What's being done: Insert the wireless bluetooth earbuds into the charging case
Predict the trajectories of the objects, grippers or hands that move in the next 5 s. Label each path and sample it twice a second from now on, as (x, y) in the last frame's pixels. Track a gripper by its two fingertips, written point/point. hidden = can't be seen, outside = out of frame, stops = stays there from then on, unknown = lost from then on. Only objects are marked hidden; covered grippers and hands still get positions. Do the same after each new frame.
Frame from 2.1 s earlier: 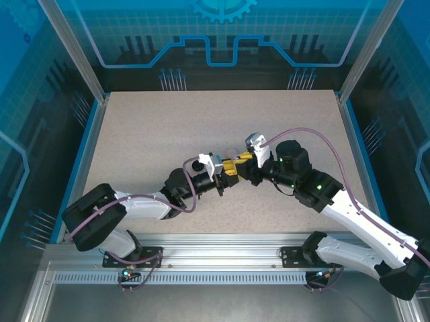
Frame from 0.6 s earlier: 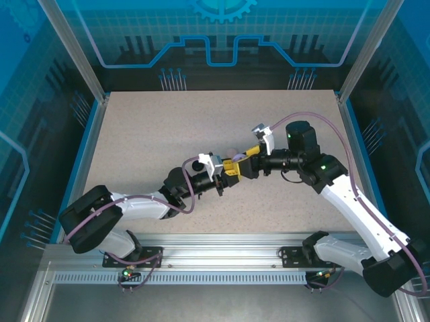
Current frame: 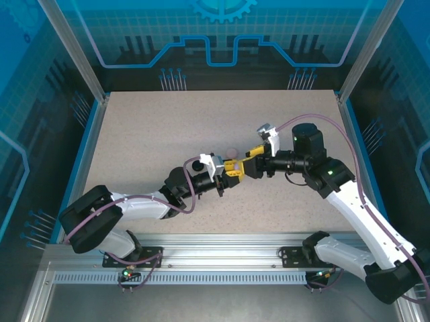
purple charging case: (239, 164) (245, 165) (249, 159) hidden hidden (243, 170) (243, 170) (243, 170) (243, 170) (243, 170) hidden
robot's left gripper: (243, 166)/(245, 170) (245, 167)/(247, 170) (249, 164)/(252, 165) (247, 174)/(250, 174) (240, 173)/(247, 174) (222, 167)/(232, 168) (177, 153)/(192, 153) (149, 159)/(168, 157) stops
robot's right gripper: (239, 163)/(247, 155) (268, 154)/(292, 149) (280, 155)/(304, 157) (283, 160)/(307, 163) (283, 163)/(307, 166) (273, 162)/(295, 163) (224, 162)/(244, 154) (191, 162)/(209, 153) (185, 168)/(202, 159) (185, 172)/(199, 163) (187, 175)/(199, 166)

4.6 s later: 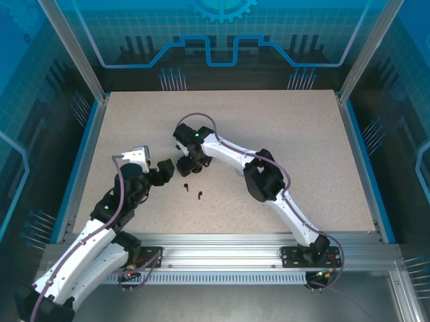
black charging case: (196, 167) (196, 168) (196, 168) (196, 168) hidden hidden hidden hidden (229, 165) stops
robot's left gripper: (150, 162)/(169, 160) (150, 162)/(169, 160) (150, 162)/(169, 160) (150, 162)/(170, 160) (150, 162)/(170, 160) (150, 162)/(170, 160) (151, 163)/(170, 161) (160, 160)/(177, 159) (197, 155)/(207, 155) (217, 161)/(225, 162) (225, 163)/(230, 164)
robot's right gripper: (185, 173)/(199, 164) (187, 176)/(199, 166) (187, 175)/(199, 163) (187, 176)/(198, 164) (191, 176)/(199, 167) (191, 176)/(199, 167) (192, 175)/(199, 168) (212, 169)/(219, 162) (229, 170)/(235, 161) (227, 171)/(233, 161) (225, 169)/(231, 159)

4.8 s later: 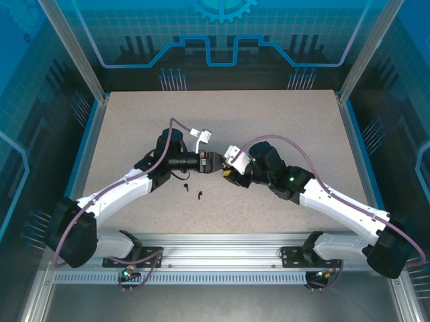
robot's left gripper: (223, 162)/(229, 162) (227, 163)/(231, 164) (229, 163)/(231, 164) (222, 156)/(224, 158) (220, 163)/(222, 168) stops
robot's right gripper: (226, 171)/(232, 160) (224, 167)/(231, 157) (225, 172)/(236, 155) (243, 177)/(254, 155) (234, 176)/(240, 158) (229, 170)/(233, 153) (228, 165)/(233, 149) (230, 161)/(236, 146) (234, 155)/(241, 140) (235, 170)/(239, 153) (230, 175)/(230, 163)

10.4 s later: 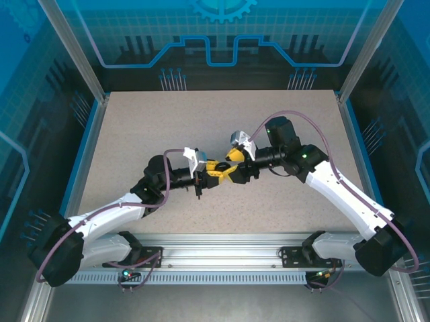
black charging case: (222, 168) (222, 166) (223, 165) (212, 160) (197, 160) (192, 164) stops
black earbud: (200, 195) (200, 195) (200, 195) (200, 195) (200, 195) (200, 195) (200, 195) (201, 195) (207, 197) (212, 198) (212, 198)
robot's left gripper: (225, 169)/(226, 173) (225, 169)/(226, 173) (225, 169)/(226, 173) (214, 164)/(216, 168) (198, 164)/(200, 168) stops
robot's right gripper: (224, 173)/(227, 160) (227, 165)/(231, 152) (229, 158)/(234, 145) (240, 158)/(249, 153) (212, 192)/(222, 189) (195, 189)/(205, 187) (196, 193)/(203, 191) (198, 193)/(204, 191) (207, 195)/(211, 193) (213, 189)/(221, 185) (210, 198)/(217, 192)

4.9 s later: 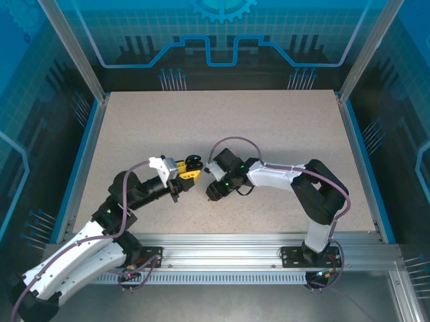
black charging case: (193, 163) (193, 163) (193, 163) (193, 163) (194, 163) (195, 163) (195, 163) (195, 163) (195, 163) (195, 162) (203, 161)
robot's left gripper: (196, 166)/(199, 170) (196, 166)/(199, 170) (196, 166)/(199, 170) (196, 166)/(199, 170) (197, 166)/(200, 170) (197, 166)/(200, 170) (197, 166)/(200, 170) (197, 166)/(200, 170) (197, 166)/(200, 170) (197, 165)/(200, 170) (207, 165)/(209, 169)
robot's right gripper: (210, 195)/(218, 190) (210, 198)/(216, 192) (208, 199)/(213, 193) (209, 201)/(214, 194) (209, 199)/(215, 192) (210, 203)/(216, 196) (208, 202)/(213, 195) (209, 202)/(213, 196) (211, 201)/(214, 197) (216, 201)/(219, 197) (234, 176)/(239, 170)

